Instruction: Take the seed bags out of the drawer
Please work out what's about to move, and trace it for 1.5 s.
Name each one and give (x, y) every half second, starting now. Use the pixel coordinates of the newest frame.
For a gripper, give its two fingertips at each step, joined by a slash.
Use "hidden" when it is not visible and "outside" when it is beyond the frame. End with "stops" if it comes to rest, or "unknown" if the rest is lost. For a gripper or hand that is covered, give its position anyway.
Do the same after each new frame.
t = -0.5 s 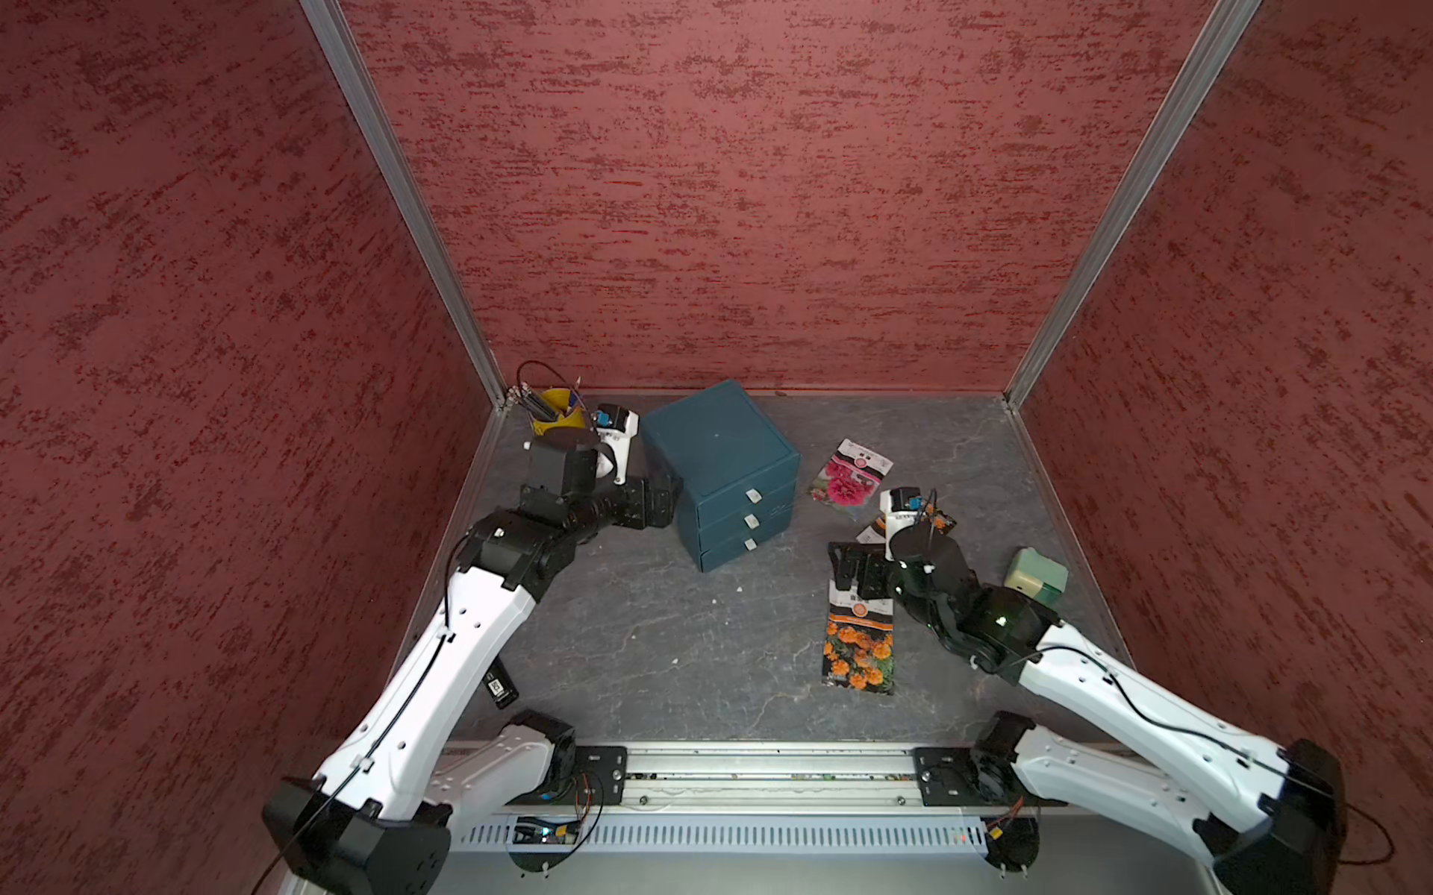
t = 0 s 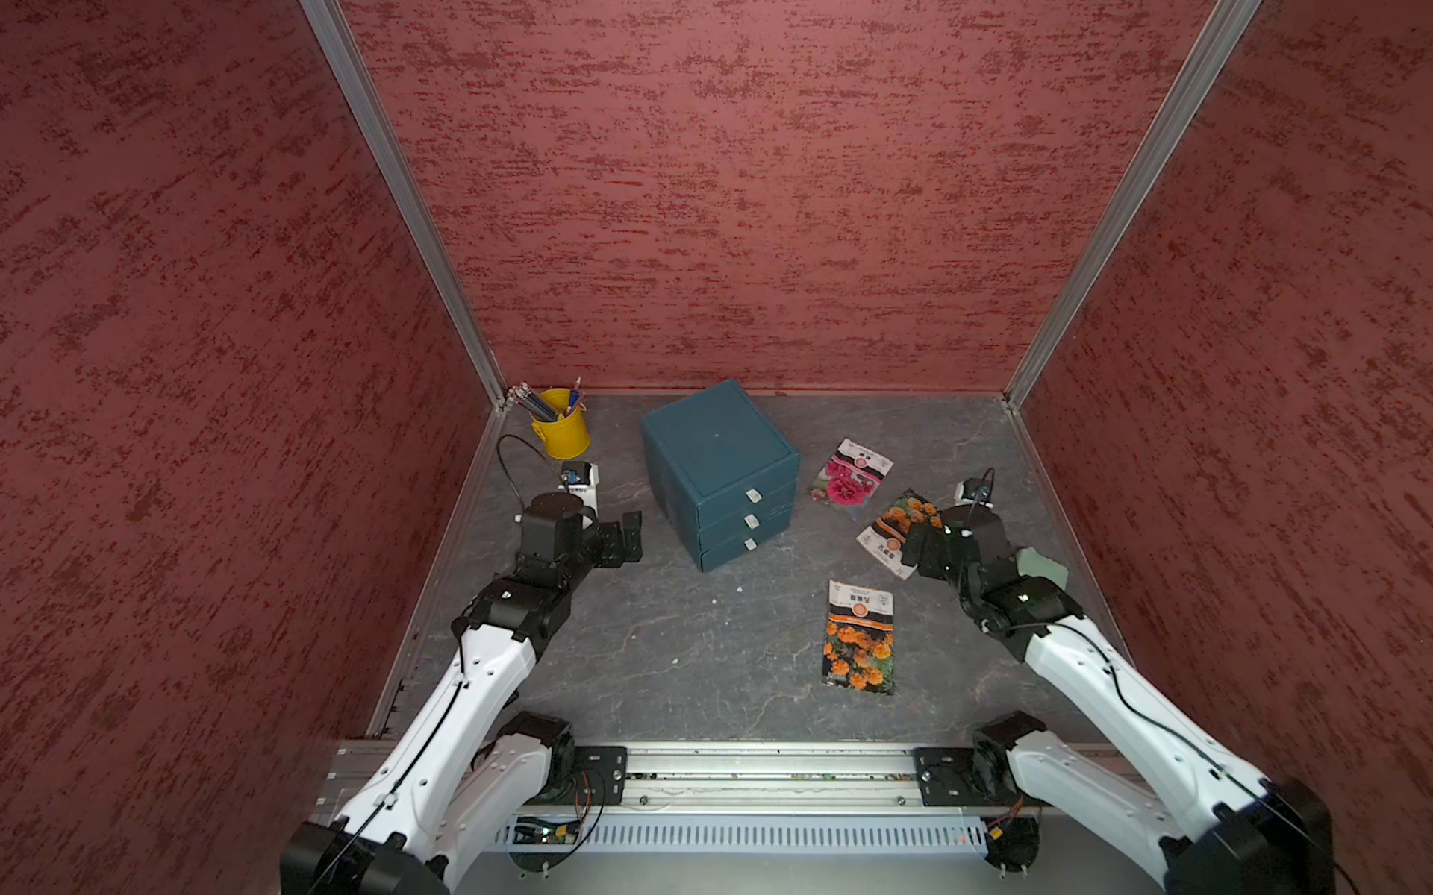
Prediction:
left gripper: (638, 557)/(638, 515) (616, 544)/(609, 503) stops
right gripper: (905, 562)/(916, 524) (905, 530)/(914, 494) stops

